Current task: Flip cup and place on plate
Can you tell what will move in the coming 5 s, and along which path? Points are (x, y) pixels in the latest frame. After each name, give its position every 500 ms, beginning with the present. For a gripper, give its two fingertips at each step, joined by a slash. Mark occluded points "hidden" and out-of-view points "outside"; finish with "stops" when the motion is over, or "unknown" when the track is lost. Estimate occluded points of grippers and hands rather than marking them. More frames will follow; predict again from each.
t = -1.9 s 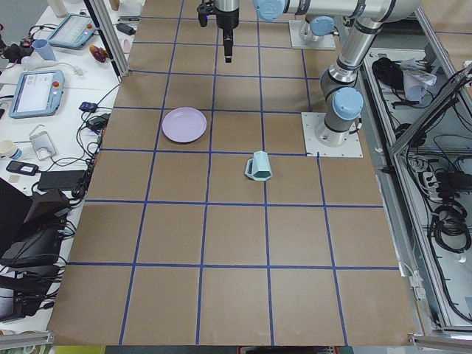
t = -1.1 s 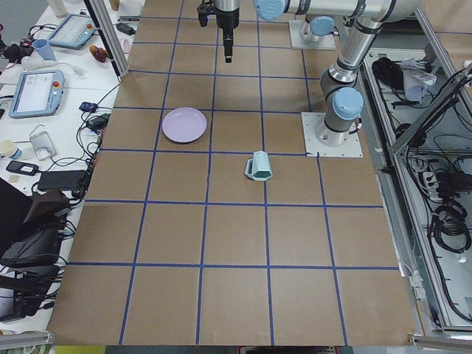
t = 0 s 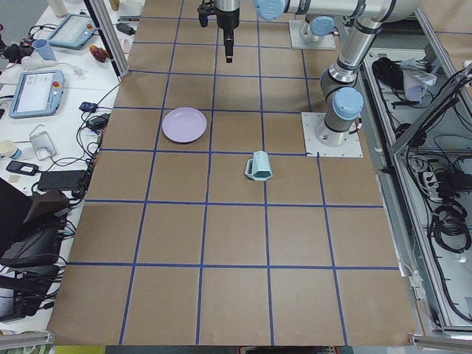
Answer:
robot's left gripper: (229, 64)/(228, 49) (229, 63)/(228, 49) (228, 63)/(227, 48) (227, 71)/(225, 55) (231, 99)/(229, 79) (244, 129)/(243, 106) (252, 155)/(251, 131) (256, 172)/(254, 149) (258, 174)/(256, 153) stops

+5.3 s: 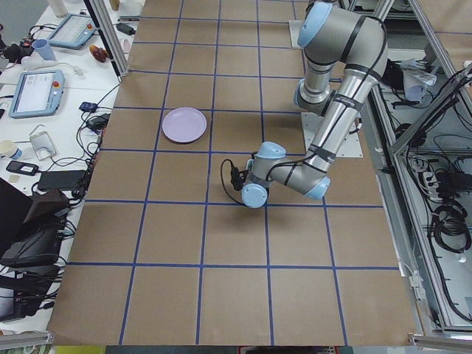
mint green faceted cup: hidden hidden hidden (251, 165) (241, 155) (222, 137) (203, 119) (195, 118) (187, 116) (186, 119) (185, 120)
robot's left gripper: (262, 172)/(258, 154) (262, 164)/(261, 159) (260, 165)/(260, 163) (253, 161)/(252, 160) (236, 144)/(235, 143) (211, 121)/(211, 120) (196, 105)/(196, 104) (190, 106)/(190, 106) (187, 108)/(187, 108) (186, 111)/(186, 111) (186, 115)/(187, 108)

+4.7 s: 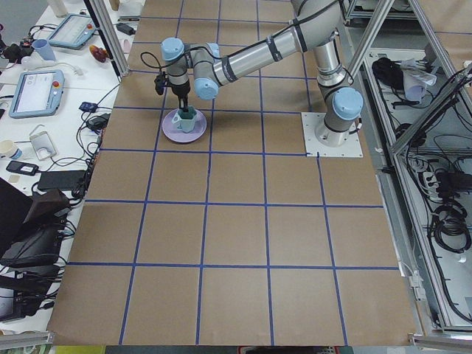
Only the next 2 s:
robot's left gripper: (186, 112)/(186, 112) (186, 114)/(186, 104) (189, 100)/(189, 85) (201, 78)/(201, 63) (216, 67)/(217, 51)

